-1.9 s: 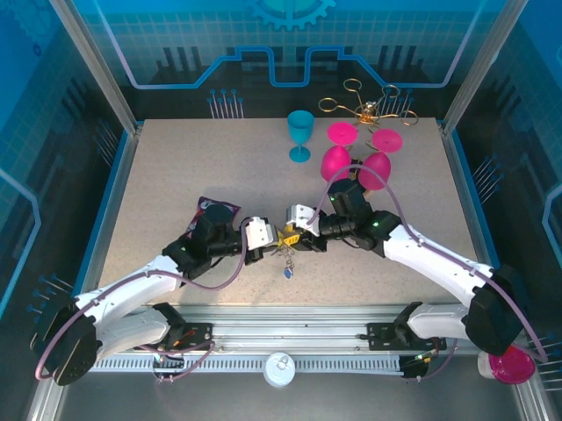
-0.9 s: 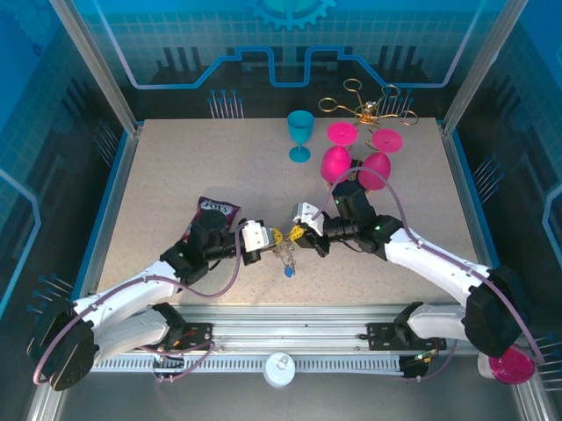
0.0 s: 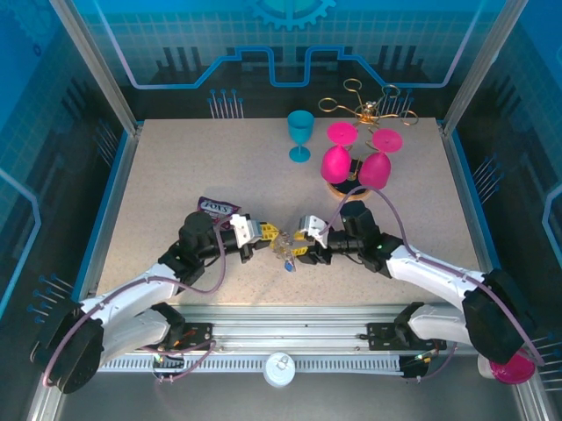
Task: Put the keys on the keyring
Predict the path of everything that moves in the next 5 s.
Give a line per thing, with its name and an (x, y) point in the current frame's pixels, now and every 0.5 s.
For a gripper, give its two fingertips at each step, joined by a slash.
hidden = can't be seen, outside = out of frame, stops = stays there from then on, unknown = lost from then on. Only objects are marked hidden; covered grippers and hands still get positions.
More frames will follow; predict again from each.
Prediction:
metal keyring holder with tagged keys: (284, 246) (282, 249) (283, 250) (284, 246) (290, 232) (282, 239) (271, 250) (277, 255) (294, 255) (301, 255) (301, 255)
robot's left gripper: (278, 232)/(278, 232) (280, 235)/(280, 235) (280, 235)/(280, 236) (279, 233)/(279, 233) (265, 215)/(277, 247) (183, 186)/(220, 193) (172, 193)/(207, 190) (177, 199)/(211, 195) (170, 199)/(205, 196) (173, 204)/(205, 203) (186, 202)/(216, 203)
robot's right gripper: (293, 251)/(295, 238) (283, 245)/(286, 232) (285, 237)/(285, 236) (293, 232)/(294, 232) (296, 218)/(296, 217) (249, 205)/(250, 204) (279, 242)/(279, 241) (334, 250)/(333, 249) (360, 238)/(367, 220) (359, 219)/(379, 212) (357, 198)/(379, 191)

